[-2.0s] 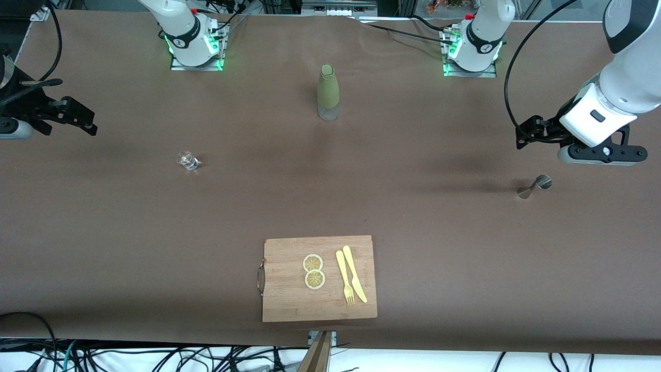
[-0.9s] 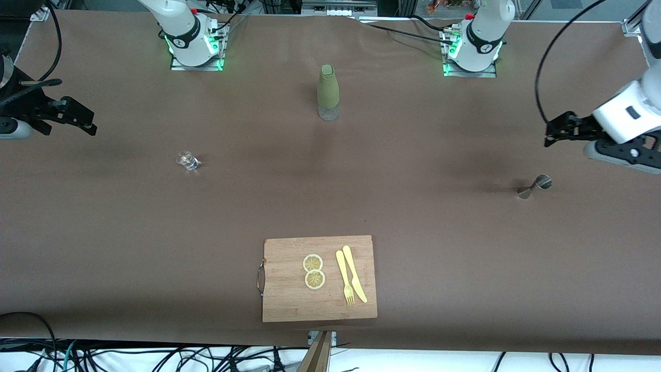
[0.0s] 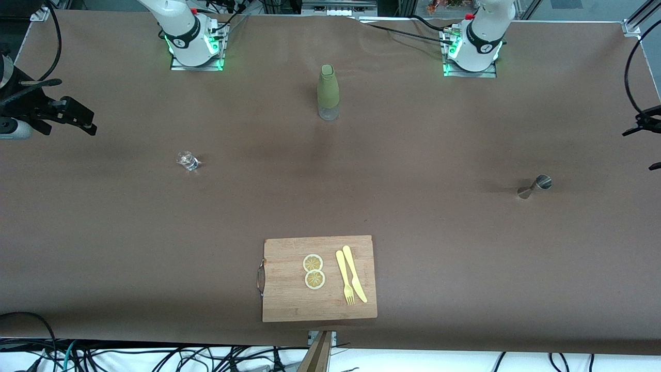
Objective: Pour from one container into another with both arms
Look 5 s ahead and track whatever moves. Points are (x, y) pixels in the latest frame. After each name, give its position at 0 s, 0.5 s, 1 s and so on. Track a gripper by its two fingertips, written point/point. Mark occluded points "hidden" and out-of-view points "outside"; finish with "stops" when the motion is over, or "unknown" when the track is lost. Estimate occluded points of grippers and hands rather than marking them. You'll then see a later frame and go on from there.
robot's left gripper: (625, 135)/(650, 166) (636, 140)/(653, 172) (616, 152)/(628, 183) (587, 161)/(593, 190) (565, 168)/(569, 196) (548, 177)/(552, 203) (541, 181)/(546, 207) (537, 181)/(542, 207) (532, 181)/(537, 208) (526, 181)/(531, 206) (522, 185)/(525, 202)
robot's right gripper: (50, 131)/(92, 132) (50, 131)/(92, 132) (52, 131)/(93, 132) (67, 148)/(105, 134) (94, 170)/(115, 144) (122, 180)/(129, 150) (138, 185)/(138, 156) (148, 181)/(147, 153) (159, 170)/(163, 145) (173, 171)/(176, 146) (184, 175)/(187, 150)

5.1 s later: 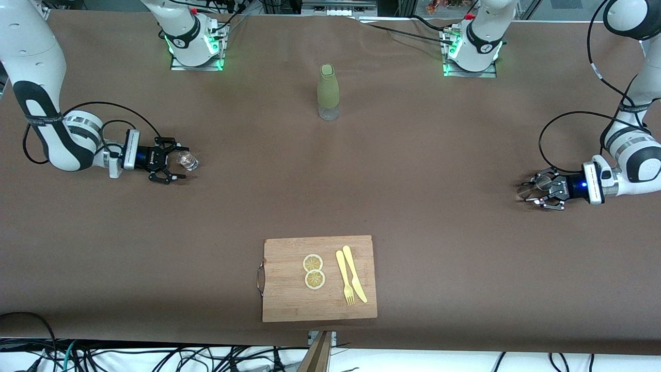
small clear glass cup: (188, 162) (188, 162) (189, 164) (192, 170) (203, 177) (222, 183) (251, 190) (279, 192) (309, 189) (337, 185) (355, 180)
steel jigger: (535, 187) (535, 188) (537, 191) (538, 192) (533, 192) (527, 192) (522, 192) (516, 191) (508, 190) (493, 192) (467, 199)
robot's left gripper: (522, 186)/(525, 201) (521, 190)/(522, 195) (522, 191)/(523, 193) (524, 191)/(524, 194) (517, 190)/(517, 193) (510, 191)/(510, 194) (504, 190)/(504, 192) (499, 185)/(499, 188) (497, 184)/(497, 187) (478, 188)/(478, 190) (451, 199)/(451, 201)
robot's right gripper: (185, 175)/(188, 150) (187, 174)/(190, 154) (192, 171)/(194, 158) (195, 175)/(197, 161) (206, 184)/(206, 169) (225, 191)/(225, 176) (254, 200)/(256, 183) (279, 202)/(283, 185) (310, 196)/(315, 180) (333, 195)/(339, 180) (349, 188)/(356, 174)

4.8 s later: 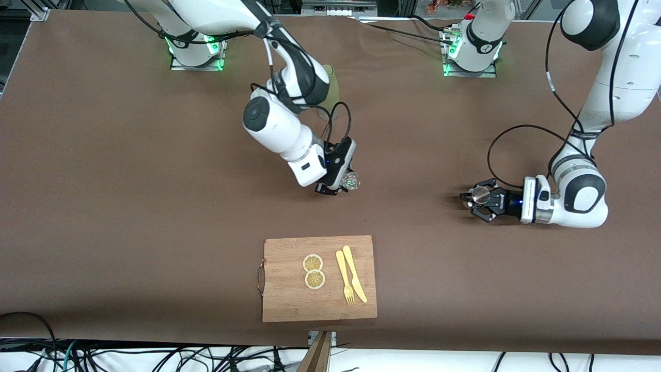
small clear glass cup: (351, 182) (362, 175) (362, 179) (354, 194) (354, 198) (356, 196) (357, 195) (358, 195) (360, 196) stops
steel jigger: (475, 197) (450, 202) (420, 202) (394, 202) (380, 202) (374, 201) stops
robot's left gripper: (459, 195)/(459, 198) (435, 202)/(434, 204) (404, 200)/(404, 203) (381, 201)/(380, 204) (368, 202)/(367, 205) (363, 203)/(363, 206) stops
robot's right gripper: (345, 191)/(351, 176) (355, 184)/(362, 170) (354, 186)/(362, 173) (345, 204)/(354, 191) (345, 207)/(354, 194) (348, 204)/(356, 192) (349, 203)/(357, 191) (348, 205)/(355, 193) (350, 207)/(356, 195) stops

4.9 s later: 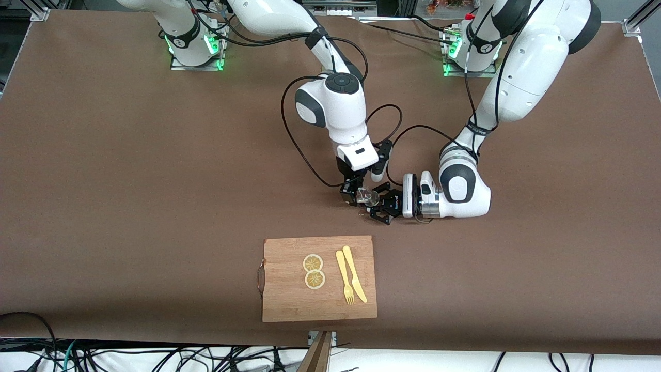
small clear glass cup: (365, 196) (365, 197) (365, 197) (362, 202) (340, 209) (305, 212) (257, 204) (217, 191) (197, 177) (186, 167) (184, 165)
steel jigger: (372, 200) (372, 200) (372, 200) (372, 201) (388, 207) (421, 210) (469, 208) (503, 203) (514, 201) stops
robot's left gripper: (360, 203)/(359, 206) (360, 204)/(360, 206) (359, 203)/(359, 206) (359, 204)/(359, 206) (367, 206)/(367, 209) (403, 214)/(403, 217) (452, 209)/(452, 212) (486, 206)/(487, 209) (503, 204)/(504, 206) stops
robot's right gripper: (353, 206)/(358, 194) (353, 207)/(358, 195) (355, 207)/(360, 195) (353, 211)/(360, 199) (337, 219)/(348, 206) (302, 220)/(314, 206) (258, 214)/(268, 197) (219, 199)/(226, 181) (196, 184)/(199, 167) (193, 174)/(193, 158) (188, 170)/(188, 156)

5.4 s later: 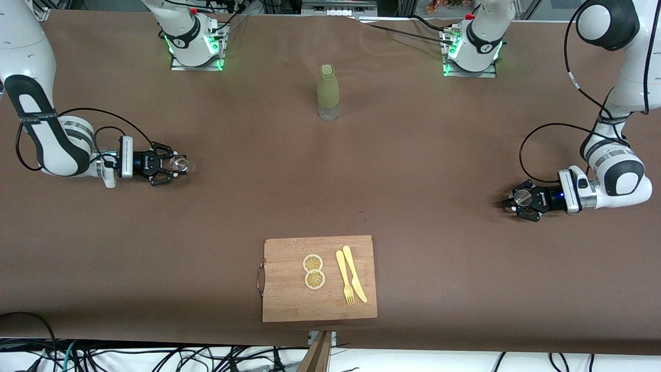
robot's left gripper: (501, 204)/(502, 206) (502, 202)/(503, 205) (503, 202)/(504, 205) (504, 202)/(504, 205) (509, 202)/(510, 206) (509, 201)/(509, 206) (509, 196)/(512, 212) (517, 195)/(523, 221) (535, 199)/(541, 225) (563, 199)/(570, 226) (585, 204)/(583, 230)
robot's right gripper: (185, 172)/(185, 158) (184, 177)/(184, 160) (179, 182)/(180, 156) (156, 181)/(157, 153) (135, 172)/(142, 142) (138, 165)/(160, 141) (129, 139)/(164, 132) (98, 112)/(135, 112) (84, 99)/(124, 103) (72, 100)/(113, 106) (74, 103)/(114, 109)

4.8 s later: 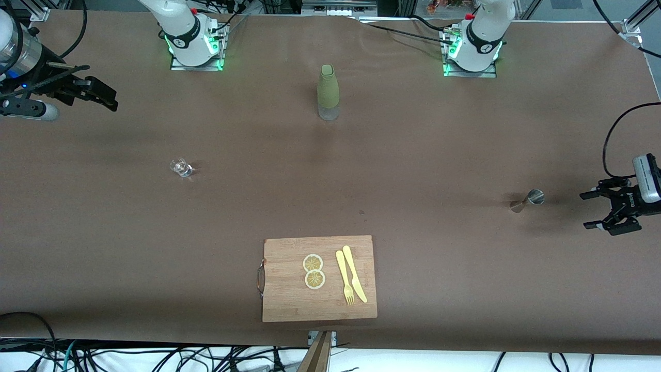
robot's left gripper: (580, 199)/(584, 226) (576, 206)/(565, 230) (586, 208)/(562, 224) (586, 203)/(553, 213) (584, 151)/(549, 160) (600, 126)/(561, 135) stops

